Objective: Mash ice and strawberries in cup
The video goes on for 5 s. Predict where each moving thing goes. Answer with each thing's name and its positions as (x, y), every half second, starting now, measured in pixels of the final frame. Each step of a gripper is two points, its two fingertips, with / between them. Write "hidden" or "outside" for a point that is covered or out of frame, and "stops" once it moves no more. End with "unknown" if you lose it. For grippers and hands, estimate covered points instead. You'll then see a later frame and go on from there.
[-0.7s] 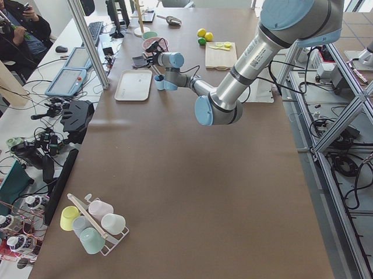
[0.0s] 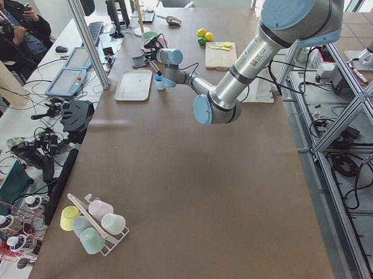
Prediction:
steel muddler with black tip: (151, 62) (151, 64) (151, 66) (152, 68) (143, 67) (135, 66) (127, 73) (123, 100) (123, 130) (131, 162) (142, 185)
robot's left gripper: (144, 56)/(146, 54) (142, 52)/(144, 49) (143, 58)/(146, 56) (144, 63)/(147, 60) (144, 58)/(147, 56) (133, 47)/(136, 44) (114, 64)/(117, 60) (110, 93)/(113, 89) (110, 126)/(112, 121) (116, 163)/(118, 158) (129, 189)/(132, 185)

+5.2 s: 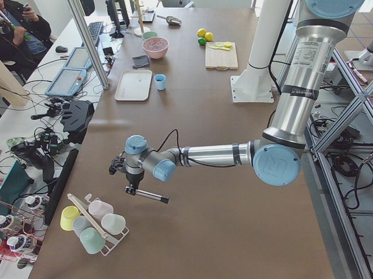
steel muddler with black tip: (147, 195) (154, 201) stops
robot's left gripper: (133, 194)/(135, 189) (141, 201)/(143, 196) (142, 199)/(145, 193) (134, 194)/(141, 179) (118, 179)/(125, 162) (112, 174)/(117, 155) (122, 168)/(126, 150) (130, 169)/(134, 150) (131, 170)/(135, 152) (134, 174)/(137, 155) (135, 178)/(138, 159)
robot's right gripper: (180, 3)/outside (179, 3)/outside (179, 4)/outside (178, 4)/outside (171, 9)/(168, 2) (167, 12)/(165, 5) (169, 13)/(167, 6) (172, 10)/(171, 4) (171, 6)/outside stops

